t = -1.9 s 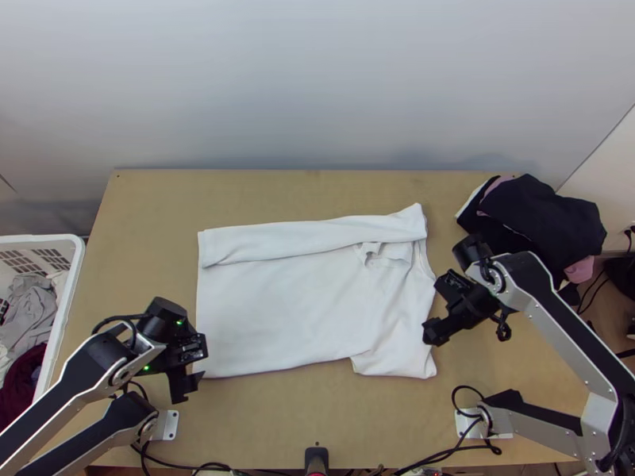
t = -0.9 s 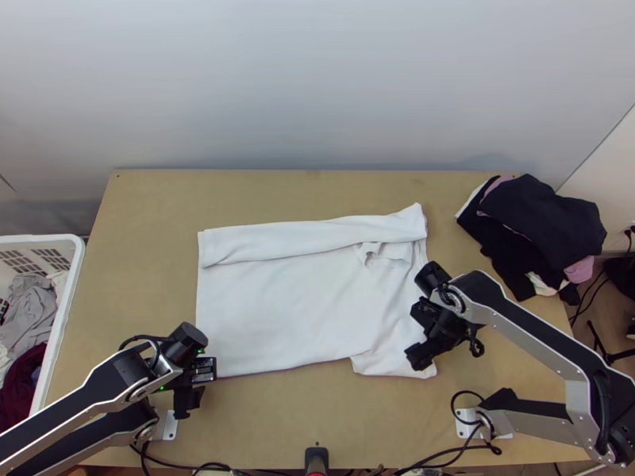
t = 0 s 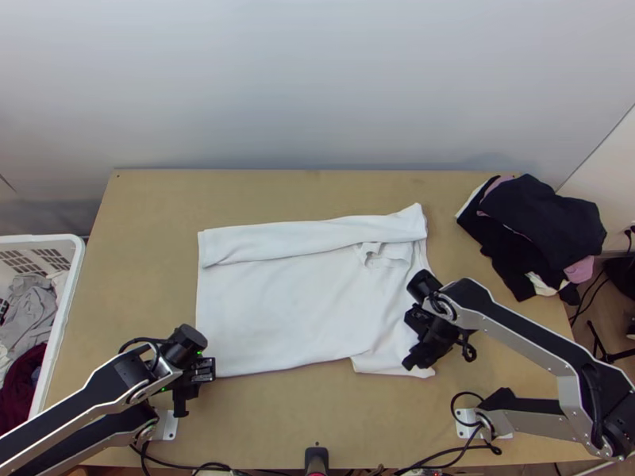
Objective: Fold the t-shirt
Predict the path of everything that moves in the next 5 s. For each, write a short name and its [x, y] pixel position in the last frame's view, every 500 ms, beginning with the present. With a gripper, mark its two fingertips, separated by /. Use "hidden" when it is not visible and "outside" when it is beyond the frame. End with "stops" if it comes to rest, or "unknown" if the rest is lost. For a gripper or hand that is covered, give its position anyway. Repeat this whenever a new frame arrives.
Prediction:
white t-shirt: [315, 294] [315, 293] [315, 286] [316, 273] [314, 267] [314, 265] [315, 261] [315, 260] [317, 268] [325, 288] [328, 292]
robot's left gripper: [202, 358]/[202, 378] [205, 361]/[205, 361] [206, 334]/[206, 334] [190, 299]/[190, 299] [193, 291]/[193, 291] [190, 280]/[190, 280] [190, 270]/[190, 270] [196, 276]/[196, 276] [183, 297]/[183, 297] [177, 319]/[177, 319] [189, 309]/[189, 309]
robot's right gripper: [417, 368]/[422, 364] [419, 365]/[419, 365] [415, 341]/[415, 341] [415, 303]/[415, 303] [410, 274]/[410, 274] [420, 283]/[420, 284] [417, 259]/[417, 259] [411, 259]/[411, 259] [432, 251]/[432, 251] [439, 317]/[439, 317] [434, 317]/[434, 317]

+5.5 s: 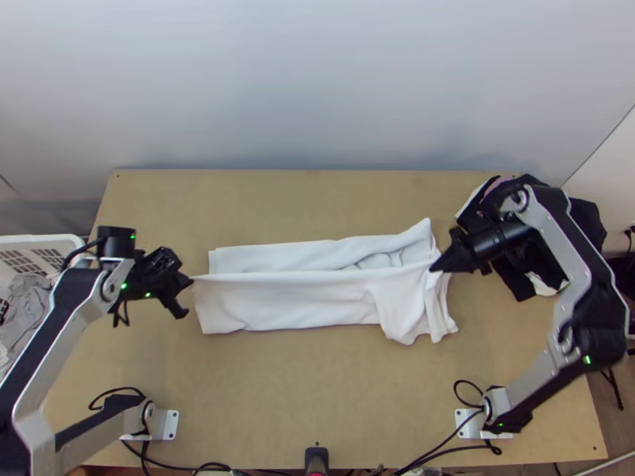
robot's left gripper: [193, 283]/[193, 283] [208, 284]/[208, 284] [213, 282]/[213, 282] [183, 261]/[205, 280] [183, 279]/[206, 289] [197, 290]/[218, 293] [201, 290]/[220, 290] [204, 287]/[223, 286] [214, 290]/[232, 290] [238, 298]/[244, 297] [237, 288]/[237, 288]
robot's right gripper: [428, 273]/[428, 273] [413, 262]/[414, 262] [417, 252]/[417, 253] [414, 247]/[432, 260] [426, 244]/[438, 251] [394, 270]/[394, 270] [385, 281]/[385, 281] [383, 287]/[383, 287] [382, 288]/[382, 288] [380, 288]/[380, 288] [378, 279]/[378, 279]

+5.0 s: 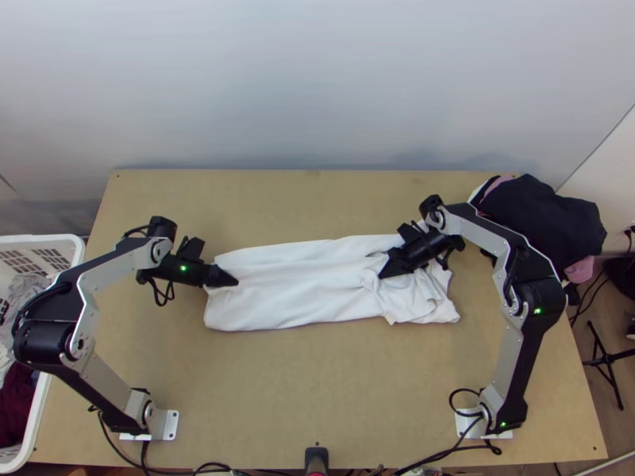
white t-shirt: [333, 281] [345, 279] [357, 277] [384, 275] [392, 276] stops
robot's left gripper: [237, 288]/[238, 287] [257, 269]/[258, 269] [297, 261]/[298, 261] [377, 252]/[378, 253] [435, 264]/[438, 265] [422, 272]/[436, 272] [404, 275]/[422, 279] [348, 279]/[368, 290] [347, 265]/[363, 278] [357, 270]/[360, 274] [354, 276]/[356, 278]
robot's right gripper: [378, 279]/[378, 279] [378, 280]/[378, 280] [395, 259]/[395, 259] [460, 251]/[460, 251] [474, 264]/[474, 264] [476, 268]/[476, 268] [477, 269]/[477, 269] [463, 281]/[463, 281] [447, 279]/[447, 279] [425, 268]/[425, 268] [395, 267]/[395, 267]

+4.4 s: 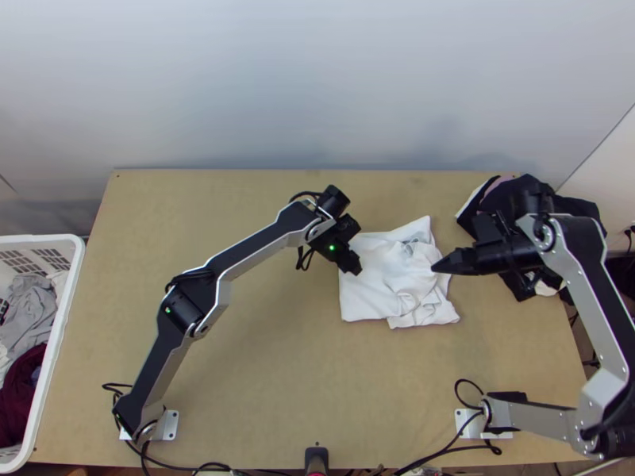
white t-shirt: [395, 277] [395, 277] [395, 277] [400, 277] [403, 278] [404, 278] [404, 278] [404, 278] [403, 277] [393, 275] [383, 272]
robot's left gripper: [357, 268]/[362, 272] [354, 275]/[356, 277] [354, 276]/[356, 279] [356, 279]/[359, 282] [358, 279]/[361, 281] [356, 255]/[370, 272] [320, 244]/[333, 258] [297, 242]/[310, 255] [286, 243]/[299, 256] [273, 245]/[287, 258] [257, 243]/[270, 256]
robot's right gripper: [429, 270]/[429, 270] [400, 266]/[400, 266] [388, 276]/[389, 276] [428, 298]/[428, 298] [485, 301]/[486, 301] [465, 294]/[490, 298] [473, 288]/[492, 295] [463, 287]/[481, 293] [443, 282]/[460, 287] [400, 279]/[418, 281] [387, 278]/[390, 279]

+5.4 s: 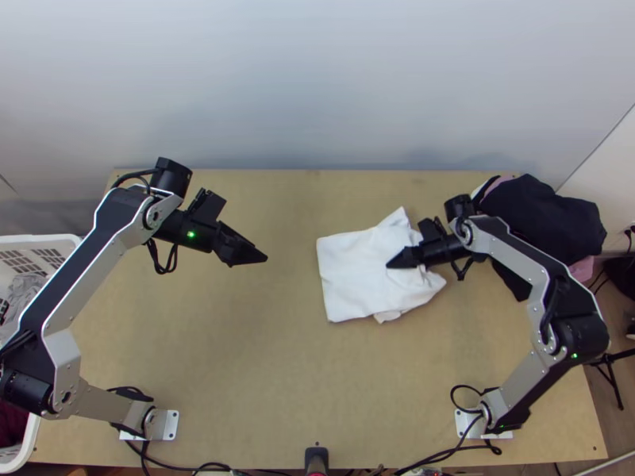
white t-shirt: [377, 270] [401, 222] [445, 177] [507, 168] [543, 180] [541, 191] [539, 198] [541, 200] [542, 201] stops
robot's left gripper: [255, 249]/[268, 262] [250, 260]/[263, 273] [240, 268]/[252, 282] [236, 270]/[247, 284] [236, 265]/[246, 279] [233, 264]/[241, 278] [232, 266]/[241, 279] [233, 264]/[242, 277] [231, 265]/[240, 279] [223, 270]/[232, 284] [219, 274]/[229, 289]
robot's right gripper: [384, 267]/[388, 267] [389, 215]/[394, 216] [439, 155]/[443, 158] [508, 149]/[512, 153] [546, 162]/[550, 167] [546, 176]/[549, 181] [554, 193]/[564, 208] [579, 194]/[600, 217] [587, 179]/[597, 185] [548, 173]/[548, 173] [540, 195]/[540, 195]

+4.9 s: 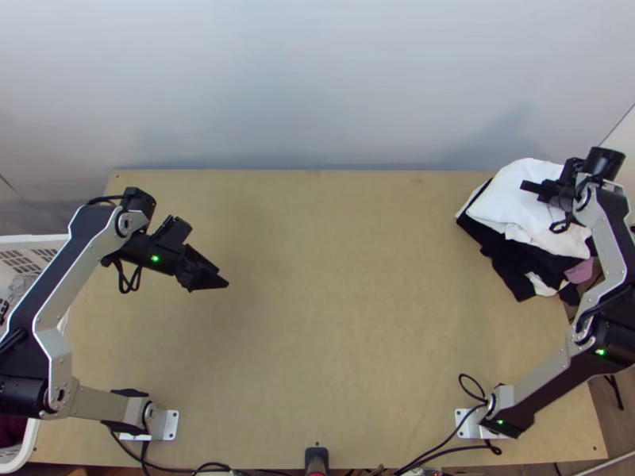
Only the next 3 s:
robot's left gripper: [219, 273]/[229, 287] [217, 277]/[227, 293] [213, 280]/[223, 297] [186, 253]/[210, 280] [140, 265]/[181, 280] [139, 282]/[179, 292] [143, 284]/[182, 294]
robot's right gripper: [541, 188]/[541, 188] [531, 197]/[562, 206] [547, 168]/[589, 179] [583, 210]/outside [527, 270]/[582, 278] [473, 283]/[519, 281] [466, 286]/[511, 282]

